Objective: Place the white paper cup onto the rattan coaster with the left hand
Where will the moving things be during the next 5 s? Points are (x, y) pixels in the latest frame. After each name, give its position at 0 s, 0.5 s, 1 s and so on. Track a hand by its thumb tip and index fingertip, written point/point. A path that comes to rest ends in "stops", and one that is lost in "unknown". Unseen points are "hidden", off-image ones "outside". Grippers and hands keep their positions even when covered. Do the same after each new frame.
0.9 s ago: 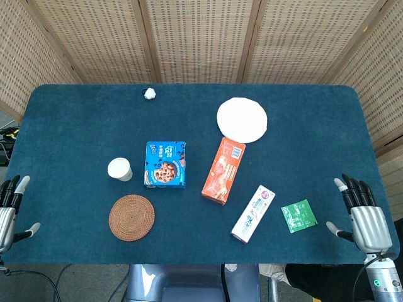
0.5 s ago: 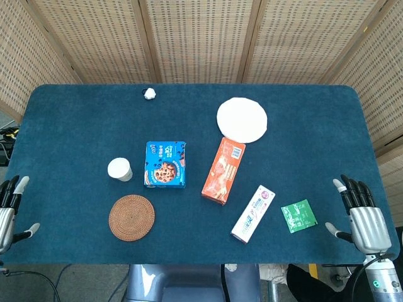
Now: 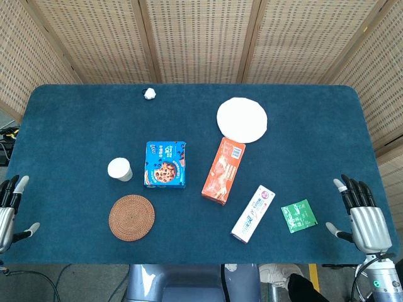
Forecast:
white paper cup: (120, 169) (120, 169) (120, 169) (120, 169) (120, 169) (120, 169) (120, 169) (119, 171) (118, 173) (119, 186) (121, 206)
left robot hand: (38, 224)/(27, 177) (44, 222)/(35, 175) (63, 196)/(64, 149) (90, 181)/(99, 137) (106, 186)/(121, 145) (113, 189)/(130, 151) (117, 185)/(131, 153) (116, 183)/(126, 161) (114, 184)/(123, 163) (112, 197)/(125, 176) (112, 217)/(127, 196)
right robot hand: (327, 224)/(335, 180) (329, 224)/(337, 180) (329, 223)/(337, 180) (328, 223)/(336, 180) (330, 223)/(340, 179) (331, 222)/(342, 178) (331, 222)/(341, 178) (331, 221)/(342, 177) (332, 221)/(344, 177) (334, 221)/(346, 177) (335, 221)/(348, 177)

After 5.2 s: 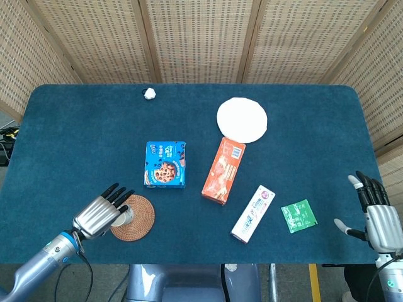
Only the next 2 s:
left robot hand: (112, 226)/(128, 207) (119, 227)/(134, 210) (117, 228)/(140, 200) (98, 216)/(116, 179) (77, 201)/(82, 155)

